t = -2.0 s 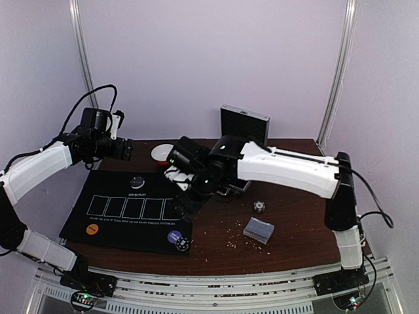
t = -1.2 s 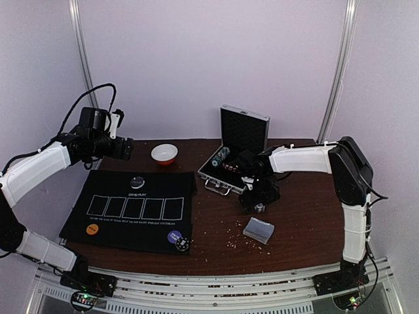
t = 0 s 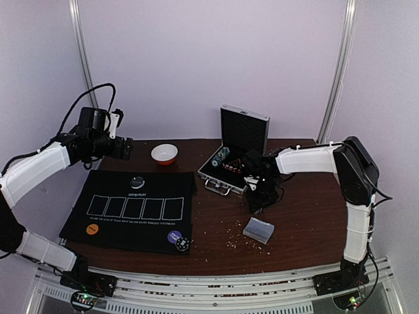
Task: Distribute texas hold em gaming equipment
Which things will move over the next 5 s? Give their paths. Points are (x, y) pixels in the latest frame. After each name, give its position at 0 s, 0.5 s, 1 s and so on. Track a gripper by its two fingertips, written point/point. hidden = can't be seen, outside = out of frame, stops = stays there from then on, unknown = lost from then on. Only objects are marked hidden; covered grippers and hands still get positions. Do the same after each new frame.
stack of poker chips: (257, 209) (247, 205) hidden hidden hidden hidden hidden hidden hidden hidden hidden
left gripper: (129, 159)/(132, 141) (129, 159)/(132, 141) (144, 167)/(145, 153) (166, 180)/(164, 170) (173, 186)/(171, 176) (177, 190)/(175, 181) (177, 195)/(177, 186) (176, 196)/(176, 187) (174, 197)/(176, 189) stops
right gripper: (253, 212)/(261, 209) (242, 208)/(251, 205) (213, 199)/(222, 200) (178, 189)/(187, 195) (173, 189)/(181, 195) (172, 191)/(180, 197) (171, 195)/(179, 201) stops

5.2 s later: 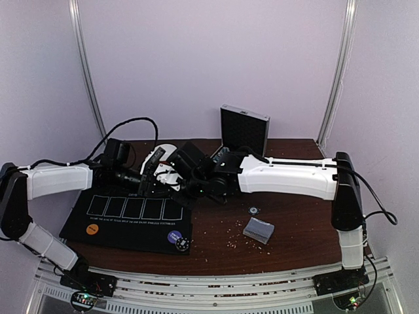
stack of poker chips: hidden hidden (143, 207) (123, 220) (110, 229) (107, 230) stops
left gripper: (175, 198)/(176, 192) (175, 198)/(176, 192) (152, 207)/(153, 200) (123, 223)/(124, 217) (110, 232)/(111, 226) (107, 233)/(109, 227) (106, 235)/(107, 228) (104, 238)/(106, 227) (98, 242)/(103, 224) (91, 236)/(100, 220) (87, 221)/(103, 214)
right gripper: (172, 196)/(183, 203) (172, 195)/(187, 206) (178, 189)/(196, 201) (196, 190)/(211, 201) (203, 187)/(220, 200) (204, 187)/(221, 200) (204, 187)/(221, 200) (204, 187)/(221, 200) (202, 186)/(220, 199) (200, 187)/(218, 199) (199, 190)/(217, 201)

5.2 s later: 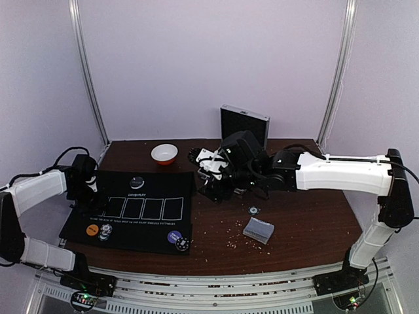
left gripper: (85, 215)/(103, 212) (93, 221)/(111, 219) (96, 223)/(111, 222) (97, 221)/(112, 220) (104, 218)/(122, 217) (108, 224)/(125, 224) (104, 224)/(121, 226) (106, 201)/(123, 201) (119, 182)/(131, 178) (121, 185)/(133, 179) (121, 187)/(133, 181)
right gripper: (199, 191)/(217, 202) (199, 193)/(218, 205) (199, 193)/(218, 205) (200, 193)/(218, 204) (201, 194)/(219, 205) (202, 194)/(220, 205) (202, 194)/(220, 205) (225, 186)/(236, 199) (241, 197)/(249, 210) (244, 207)/(254, 211) (244, 213)/(254, 212)

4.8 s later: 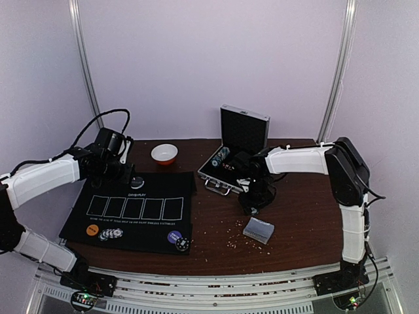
green and white poker chip: (253, 211) (249, 213) (244, 216) (240, 218) (240, 218) (240, 218) (239, 218) (239, 217) (238, 217) (234, 226) (223, 246)
right gripper: (245, 212)/(256, 211) (242, 214)/(252, 213) (239, 216)/(249, 215) (235, 216)/(244, 214) (234, 217)/(243, 214) (235, 220)/(244, 216) (234, 219)/(243, 216) (233, 218)/(242, 215) (232, 217)/(242, 214) (229, 226)/(238, 224) (219, 241)/(228, 243)

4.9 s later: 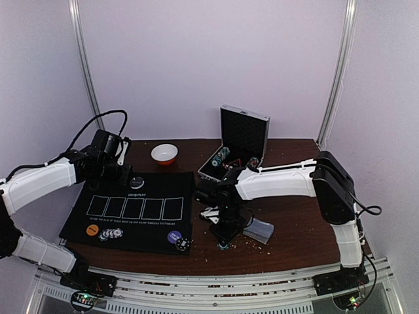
green and white poker chip: (223, 245) (219, 256) (214, 266) (214, 267) (214, 270) hidden (209, 279) stops
left gripper: (118, 188)/(130, 183) (143, 214)/(163, 206) (168, 239)/(195, 229) (189, 274)/(209, 276) (198, 273)/(214, 276) (196, 276)/(212, 279) (194, 279)/(210, 281) (194, 281)/(210, 281) (193, 281)/(209, 284) stops
right gripper: (218, 242)/(227, 245) (229, 232)/(239, 233) (240, 223)/(251, 222) (249, 214)/(262, 214) (252, 221)/(265, 222) (253, 224)/(266, 225) (252, 226)/(265, 227) (252, 227)/(265, 229) stops

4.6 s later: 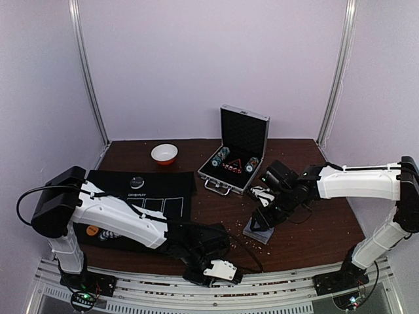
green and white poker chip: (210, 280) (208, 280) (208, 279) (208, 278) (209, 277) (208, 279) (205, 281) (197, 281) hidden (209, 247) hidden
left gripper: (193, 282)/(210, 285) (190, 282)/(206, 285) (189, 282)/(204, 284) (188, 281)/(204, 283) (188, 281)/(204, 282) (191, 281)/(206, 284) (190, 283)/(205, 285) (182, 282)/(197, 285) (181, 279)/(195, 281) (198, 251)/(209, 250) (200, 254)/(211, 252)

